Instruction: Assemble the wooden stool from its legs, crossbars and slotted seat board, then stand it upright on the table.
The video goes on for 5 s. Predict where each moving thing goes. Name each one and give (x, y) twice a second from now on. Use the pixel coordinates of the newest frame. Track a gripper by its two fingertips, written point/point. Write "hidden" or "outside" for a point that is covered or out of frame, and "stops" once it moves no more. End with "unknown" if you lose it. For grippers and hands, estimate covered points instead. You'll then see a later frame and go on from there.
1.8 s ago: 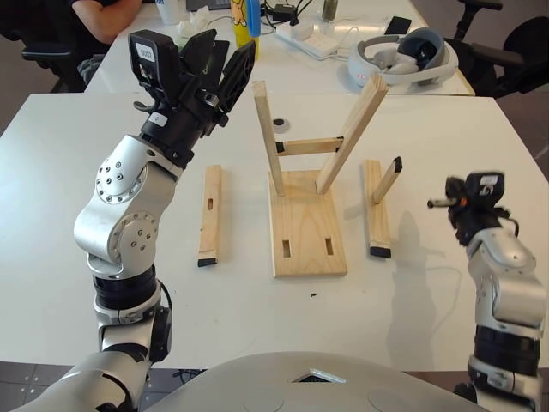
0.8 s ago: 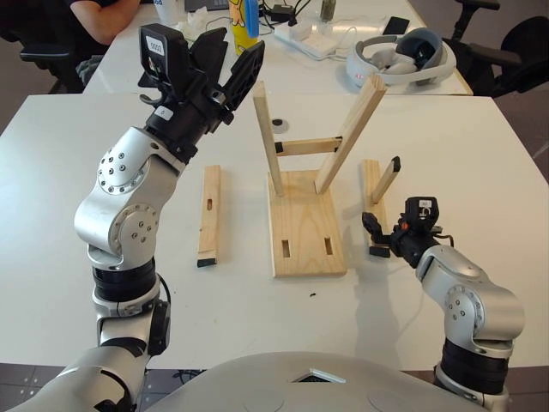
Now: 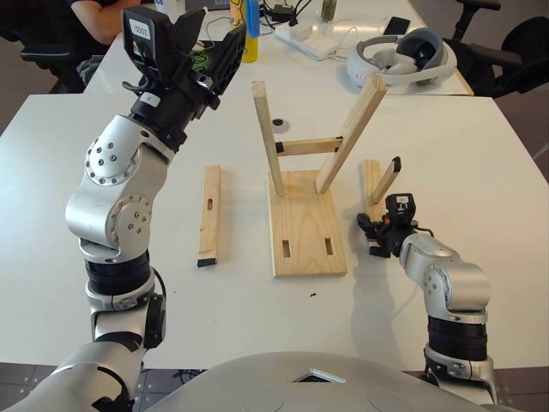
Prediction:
wooden leg with attached crossbar: (379, 202) (395, 186) (442, 26) (359, 53) (360, 63) (358, 72) (355, 80) (352, 89) (349, 93) (337, 94) (311, 122)
left gripper: (205, 9)/(244, 25) (179, 3)/(218, 10) (184, 0)/(225, 0) (266, 0)/(290, 0) (294, 0)/(299, 0) (305, 0)/(303, 0) (307, 1)/(306, 0) (308, 1)/(309, 0) (308, 3)/(309, 0) (298, 9)/(296, 3) (282, 56)/(284, 63)
right gripper: (359, 215)/(386, 215) (381, 202)/(405, 204) (398, 45)/(441, 38) (336, 80)/(360, 72) (331, 101)/(354, 88) (328, 116)/(349, 99) (326, 127)/(345, 107) (325, 139)/(341, 115) (324, 147)/(338, 118) (331, 185)/(342, 154) (336, 236)/(346, 207)

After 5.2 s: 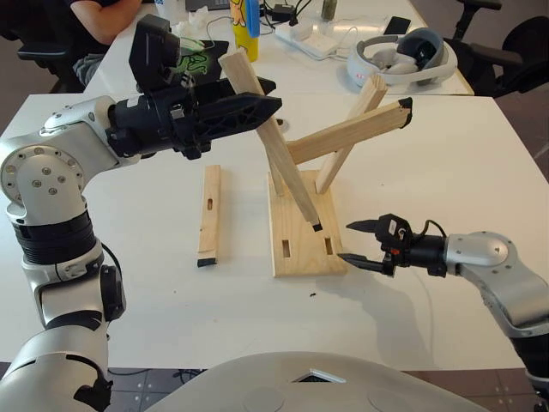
wooden seat board with two legs and crossbar: (311, 187) (311, 187) (310, 183) (310, 183) (309, 182) (309, 180) (309, 179) (305, 174) (303, 171) (306, 169) (309, 167)
wooden leg with attached crossbar: (299, 142) (289, 165) (286, 179) (286, 190) (286, 193) (285, 194) (284, 193) (285, 199) (287, 202) (287, 197) (283, 192)
left gripper: (275, 85)/(282, 102) (281, 123)/(280, 144) (271, 141)/(278, 164) (276, 155)/(282, 181) (276, 159)/(282, 185) (274, 161)/(280, 185) (274, 160)/(280, 185) (276, 170)/(281, 196) (280, 176)/(284, 203) (277, 171)/(284, 199) (264, 131)/(276, 157)
right gripper: (337, 255)/(345, 227) (311, 275)/(317, 244) (311, 274)/(315, 245) (311, 272)/(316, 242) (311, 270)/(315, 241) (311, 269)/(315, 239) (310, 267)/(315, 239) (310, 266)/(315, 237) (310, 265)/(315, 236) (308, 263)/(313, 234) (306, 262)/(311, 233)

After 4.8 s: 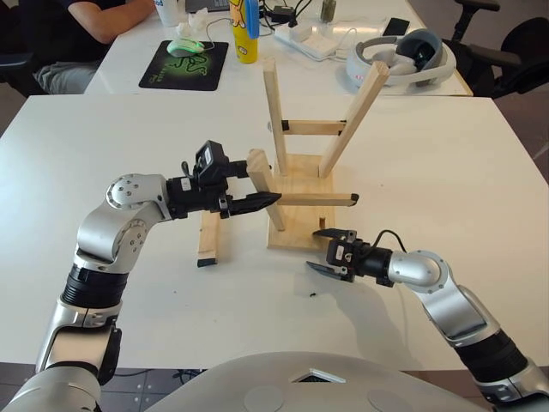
wooden leg with attached crossbar: (284, 191) (282, 192) (279, 191) (277, 191) (276, 191) (276, 192) (273, 193) (271, 192) (272, 190) (281, 181) (281, 181)
left gripper: (271, 167)/(282, 195) (254, 78)/(267, 101) (267, 36)/(278, 51) (306, 45)/(312, 52) (319, 39)/(325, 44) (314, 92)/(320, 97) (296, 51)/(303, 54) (260, 0)/(269, 0) (213, 27)/(224, 28) (173, 147)/(188, 147) (177, 188)/(207, 185)
right gripper: (306, 262)/(311, 233) (305, 262)/(311, 233) (302, 260)/(309, 232) (302, 253)/(307, 233) (302, 250)/(306, 233) (300, 252)/(304, 237) (299, 253)/(302, 239) (298, 252)/(301, 240) (300, 249)/(301, 239) (305, 235)/(306, 228) (296, 221)/(302, 211)

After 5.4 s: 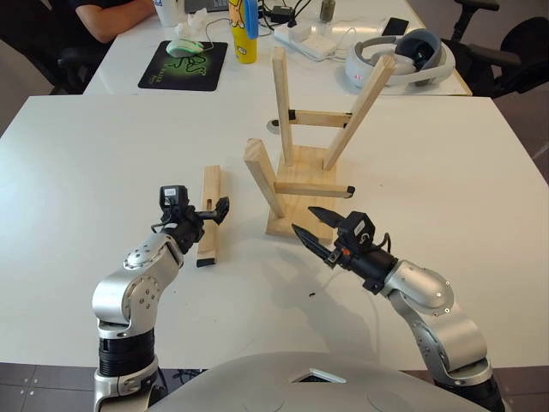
wooden leg with slot: (209, 215) (209, 215) (205, 215) (180, 186) (162, 90) (201, 10) (256, 24) (300, 44) (302, 48) (309, 53) (357, 46)
left gripper: (190, 204)/(227, 198) (194, 220)/(230, 216) (194, 222)/(216, 221) (169, 190)/(190, 191) (147, 103)/(172, 106) (210, 0)/(221, 0) (268, 0)/(279, 9) (289, 24)/(302, 58) (287, 33)/(297, 68) (281, 26)/(285, 58) (257, 17)/(257, 43)
right gripper: (292, 224)/(308, 208) (282, 225)/(305, 203) (273, 240)/(295, 218) (261, 223)/(285, 202) (258, 183)/(274, 162) (365, 0)/(390, 0) (365, 0)/(403, 0) (375, 0)/(412, 0) (375, 0)/(405, 0) (377, 0)/(401, 0) (427, 0)/(448, 0)

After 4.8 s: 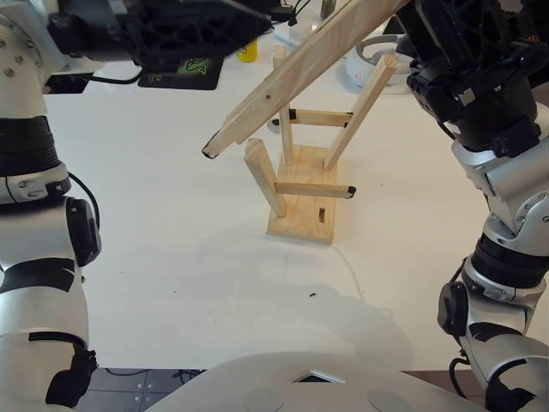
wooden seat board with two legs and crossbar: (312, 158) (312, 158) (311, 157) (310, 157) (309, 156) (309, 156) (305, 156) (297, 157) stops
wooden leg with attached crossbar: (281, 181) (281, 181) (279, 177) (276, 173) (274, 172) (273, 173) (264, 171) (244, 164) (240, 164) (243, 166) (250, 169)
wooden leg with slot: (316, 56) (419, 31) (423, 72) (428, 112) (415, 142) (389, 164) (371, 185) (362, 203) (356, 192) (354, 184) (353, 179)
left gripper: (276, 0)/(273, 23) (229, 43)/(233, 73) (245, 75)/(252, 111) (261, 107)/(270, 149) (266, 117)/(275, 159) (264, 111)/(273, 151) (261, 106)/(270, 145) (257, 101)/(268, 139) (229, 53)/(249, 94) (197, 47)/(225, 81) (172, 67)/(203, 93)
right gripper: (388, 0)/(410, 0) (485, 0)/(506, 0) (460, 47)/(479, 43) (436, 94)/(451, 87) (409, 131)/(421, 119) (379, 162)/(390, 144) (361, 189)/(370, 167) (362, 209)/(367, 188) (350, 199)/(355, 177) (343, 191)/(348, 169) (340, 189)/(345, 166)

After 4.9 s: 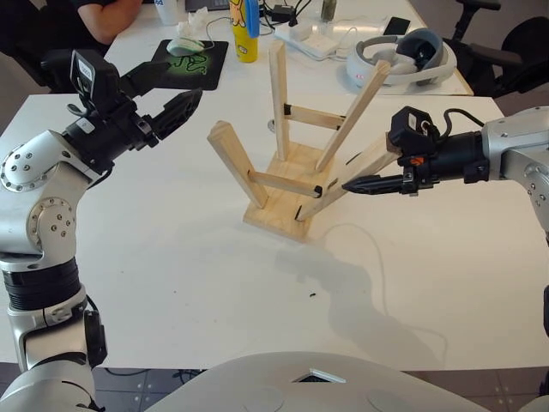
wooden seat board with two legs and crossbar: (302, 155) (295, 157) (287, 156) (280, 154) (272, 152) (261, 149) (249, 146) (245, 145) (240, 143) stops
wooden leg with attached crossbar: (250, 168) (248, 173) (243, 172) (237, 171) (232, 170) (223, 166) (210, 163) (206, 161) (200, 160) (195, 159) (200, 157)
wooden leg with slot: (354, 178) (350, 185) (341, 182) (332, 179) (323, 175) (312, 169) (298, 165) (292, 163) (281, 161) (273, 159) (275, 157)
left gripper: (171, 64)/(202, 89) (177, 82)/(208, 106) (178, 84)/(209, 107) (180, 86)/(211, 108) (181, 88)/(213, 108) (182, 91)/(213, 110) (186, 99)/(215, 117) (183, 99)/(212, 116) (178, 102)/(207, 118) (176, 103)/(204, 119) (184, 100)/(213, 115)
right gripper: (341, 186)/(346, 164) (336, 198)/(341, 173) (329, 195)/(333, 170) (322, 192)/(325, 167) (314, 187)/(316, 162) (303, 178)/(304, 155) (291, 172)/(291, 150) (285, 171)/(286, 148) (275, 168)/(277, 145) (266, 164)/(269, 142) (268, 162)/(270, 135)

